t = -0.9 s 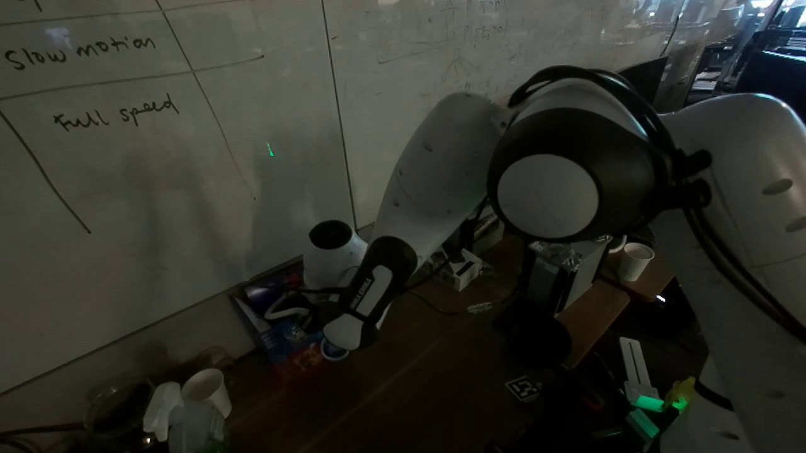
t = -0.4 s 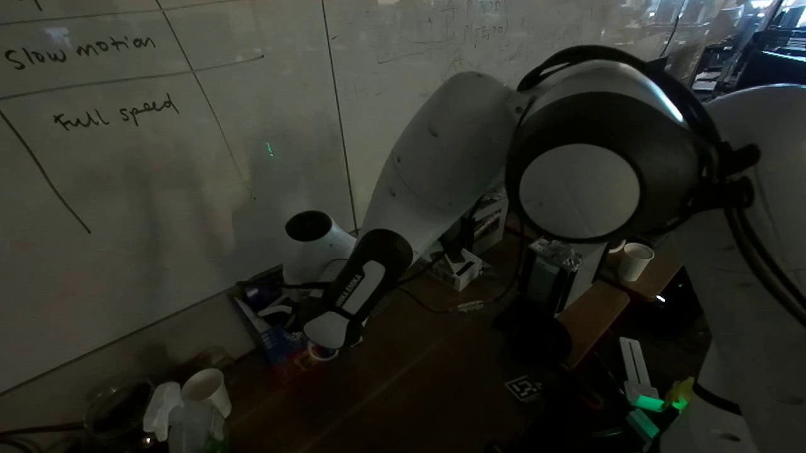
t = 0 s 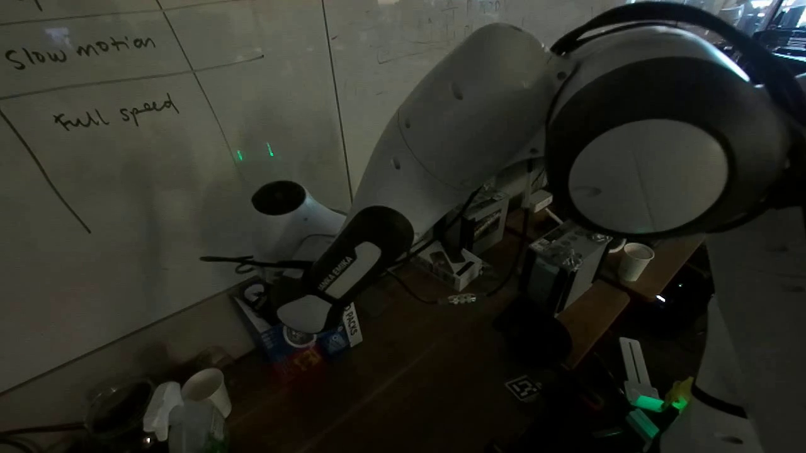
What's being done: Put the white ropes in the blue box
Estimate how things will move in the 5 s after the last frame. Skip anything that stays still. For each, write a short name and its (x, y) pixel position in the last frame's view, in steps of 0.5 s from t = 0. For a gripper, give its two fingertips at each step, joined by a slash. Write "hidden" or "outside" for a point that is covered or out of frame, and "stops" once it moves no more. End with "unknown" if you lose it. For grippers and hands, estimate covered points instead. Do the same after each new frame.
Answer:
coiled white rope: (298, 332) (279, 302) (268, 281) (268, 278) hidden hidden hidden hidden hidden hidden hidden
gripper: (287, 305)/(283, 308) (269, 270)/(265, 273) (277, 265)/(273, 268) (292, 266)/(289, 268) (303, 265)/(293, 271) (331, 267)/(304, 285) (358, 248)/(329, 273) (395, 264)/(365, 296) (455, 266)/(428, 302) (489, 248)/(459, 280) (495, 247)/(463, 276)

